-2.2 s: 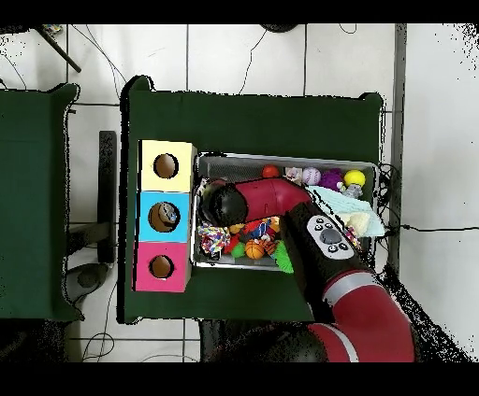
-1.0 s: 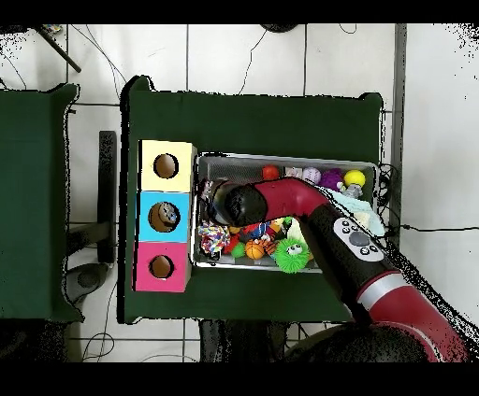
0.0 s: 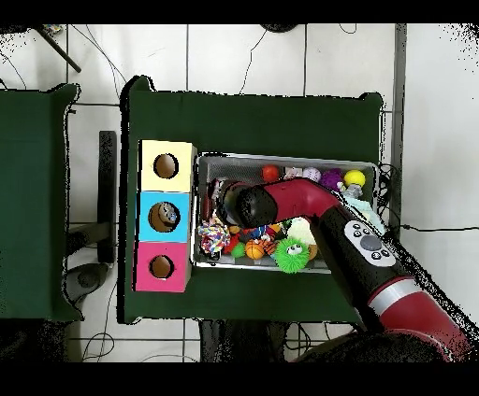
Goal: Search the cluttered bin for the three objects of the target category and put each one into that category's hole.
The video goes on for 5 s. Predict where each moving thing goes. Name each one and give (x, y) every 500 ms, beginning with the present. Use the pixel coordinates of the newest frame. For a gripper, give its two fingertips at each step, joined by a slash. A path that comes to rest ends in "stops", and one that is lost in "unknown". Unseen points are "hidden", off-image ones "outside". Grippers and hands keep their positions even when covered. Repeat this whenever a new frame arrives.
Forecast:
gripper: (215, 186)/(228, 189) (220, 187)/(233, 190) (226, 189)/(238, 192) (232, 192)/(245, 195) (233, 194)/(246, 198) (228, 192)/(241, 195) (228, 191)/(240, 194) (227, 190)/(240, 194) (224, 187)/(236, 192) (222, 187)/(234, 191) (217, 188)/(229, 190)

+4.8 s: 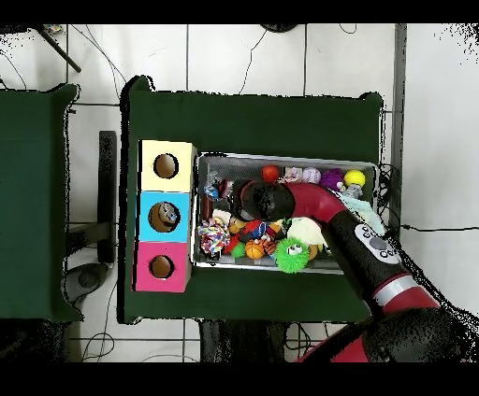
crushed clear plastic bottle: (213, 187) (214, 187) (213, 187) (214, 187) (216, 186) (218, 185) (220, 185) (221, 185) (221, 185) (223, 186) (226, 186)
gripper: (218, 187)/(230, 190) (215, 189)/(226, 191) (211, 188)/(222, 190) (212, 190)/(224, 191) (213, 193)/(225, 193) (216, 194)/(229, 194) (220, 194)/(232, 194) (222, 196)/(234, 196) (222, 196)/(235, 196) (224, 197)/(236, 197) (227, 198)/(240, 198)

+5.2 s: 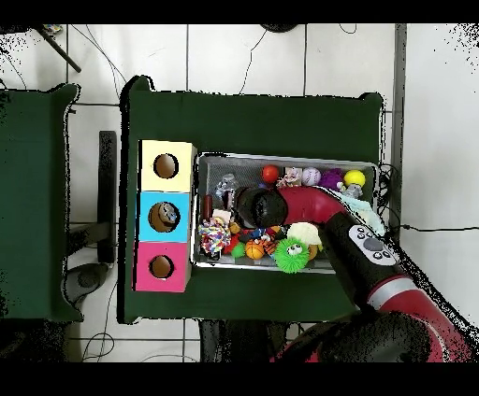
crushed clear plastic bottle: (227, 186) (229, 183) (229, 180) (225, 178) (221, 177) stops
gripper: (228, 198)/(240, 198) (232, 196)/(245, 196) (230, 193)/(243, 194) (228, 188)/(240, 190) (217, 188)/(229, 190) (206, 198)/(217, 199) (202, 199)/(214, 200) (205, 194)/(216, 195) (208, 199)/(220, 201) (218, 203)/(230, 206) (228, 191)/(239, 195)

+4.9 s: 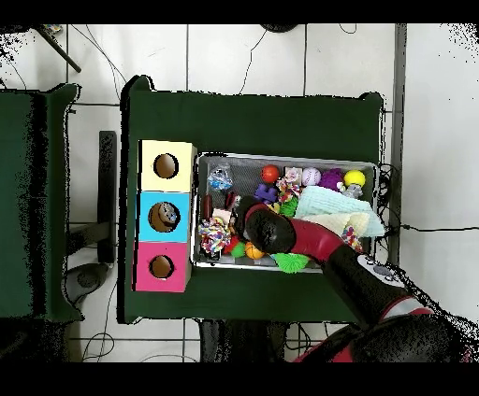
gripper: (229, 191)/(240, 195) (234, 187)/(245, 192) (227, 192)/(238, 197) (227, 193)/(237, 198) (224, 195)/(234, 200) (223, 196)/(234, 201) (223, 196)/(234, 201) (223, 196)/(234, 201) (220, 196)/(231, 201) (212, 195)/(223, 199) (213, 193)/(224, 199)

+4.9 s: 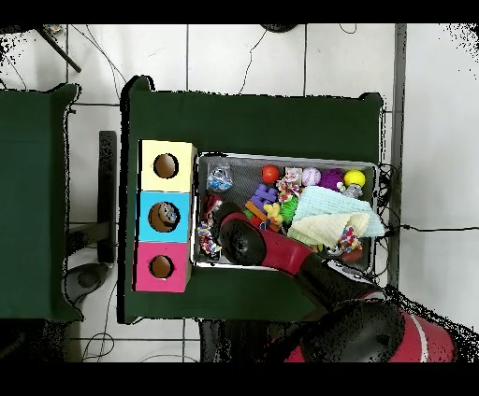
crushed clear plastic bottle: (220, 177) (220, 176) (221, 171) (221, 171) (221, 171) (222, 171) (228, 169) (228, 168) (221, 167) (219, 167) (225, 171)
gripper: (212, 194)/(223, 199) (215, 188)/(226, 194) (218, 178)/(228, 185) (219, 177)/(228, 185) (219, 177)/(228, 185) (220, 177)/(229, 185) (229, 173)/(237, 181) (229, 173)/(237, 181) (227, 177)/(228, 178) (225, 177)/(227, 178) (227, 184)/(228, 185)

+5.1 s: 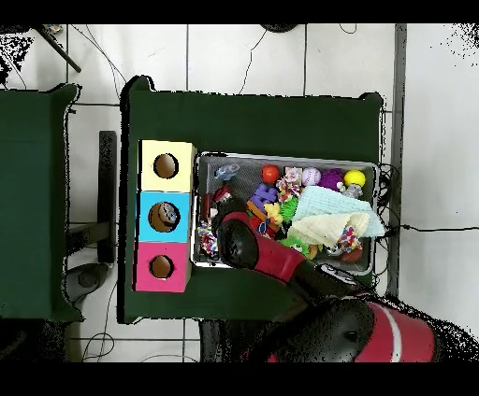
crushed clear plastic bottle: (227, 172) (225, 182) stops
gripper: (228, 185)/(230, 186) (243, 199)/(243, 199) (260, 207)/(260, 207) (273, 205)/(273, 205) (268, 202)/(268, 202) (256, 197)/(256, 197) (247, 194)/(258, 200) (236, 191)/(248, 197) (227, 191)/(239, 196) (219, 190)/(230, 195) (216, 191)/(227, 196)

